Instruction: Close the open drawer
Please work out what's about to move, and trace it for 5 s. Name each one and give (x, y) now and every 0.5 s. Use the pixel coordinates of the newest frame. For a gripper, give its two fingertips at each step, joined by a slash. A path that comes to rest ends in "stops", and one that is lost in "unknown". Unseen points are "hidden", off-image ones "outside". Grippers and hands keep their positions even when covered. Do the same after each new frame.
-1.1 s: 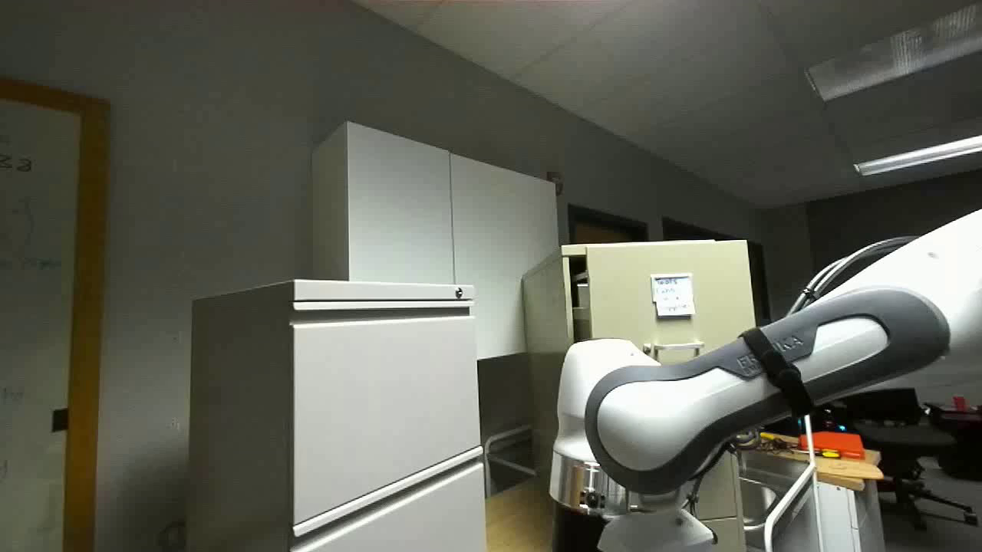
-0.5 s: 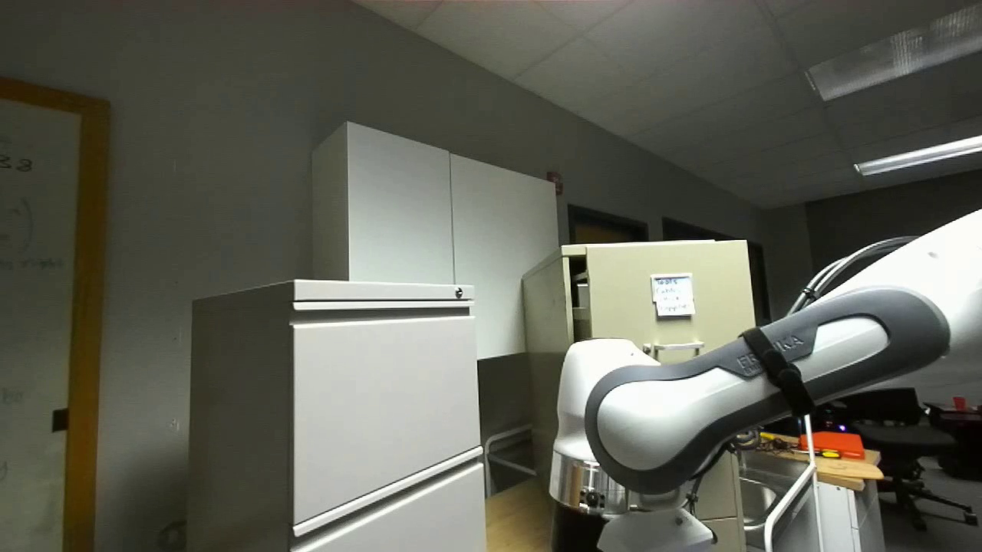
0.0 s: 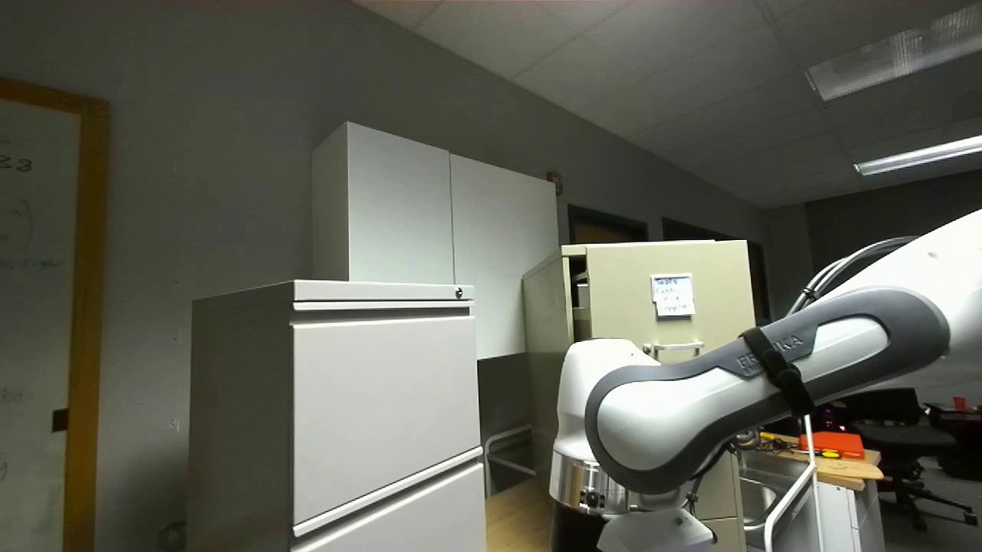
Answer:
gripper: outside outside outside (587, 478)/(586, 478) (619, 397)/(619, 397) (624, 336)/(624, 336) (623, 338)/(623, 338) (625, 352)/(625, 352) (623, 352)/(622, 352) (612, 355)/(612, 355) (606, 354)/(606, 354)

